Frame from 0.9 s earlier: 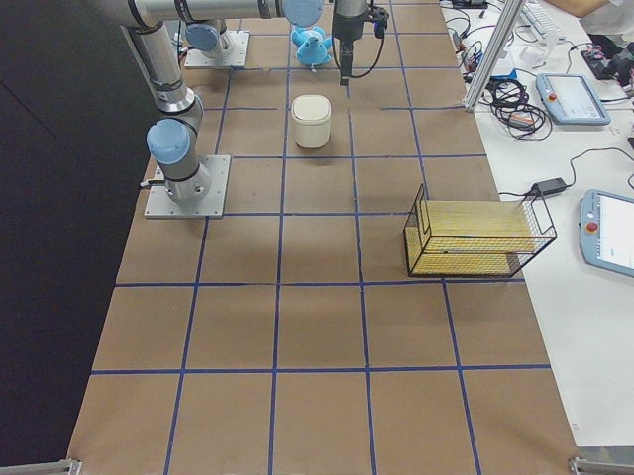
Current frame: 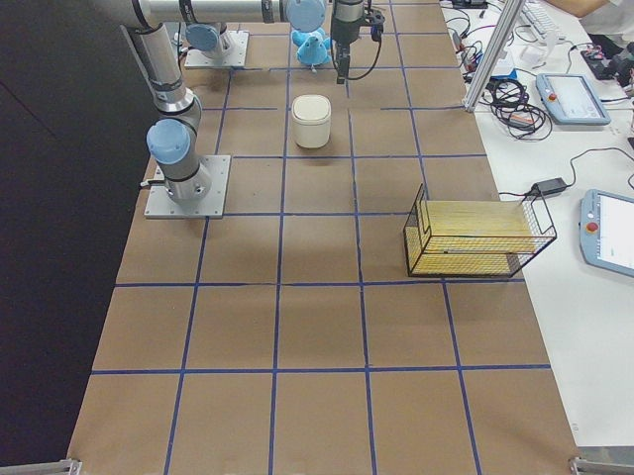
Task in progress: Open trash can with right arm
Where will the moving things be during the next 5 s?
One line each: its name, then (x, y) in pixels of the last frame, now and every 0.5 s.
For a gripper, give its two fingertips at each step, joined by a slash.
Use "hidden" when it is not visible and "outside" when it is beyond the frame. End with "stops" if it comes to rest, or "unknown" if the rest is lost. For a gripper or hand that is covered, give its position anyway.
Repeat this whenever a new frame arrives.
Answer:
robot gripper: (341, 84)/(341, 82) (328, 86)/(328, 84) (318, 92)/(318, 90) (315, 107)/(315, 105) (314, 108)/(314, 106) (314, 108)/(314, 106) (315, 106)/(315, 104) (315, 105)/(315, 103) (319, 97)/(319, 95) (326, 84)/(326, 82) (331, 75)/(331, 73)

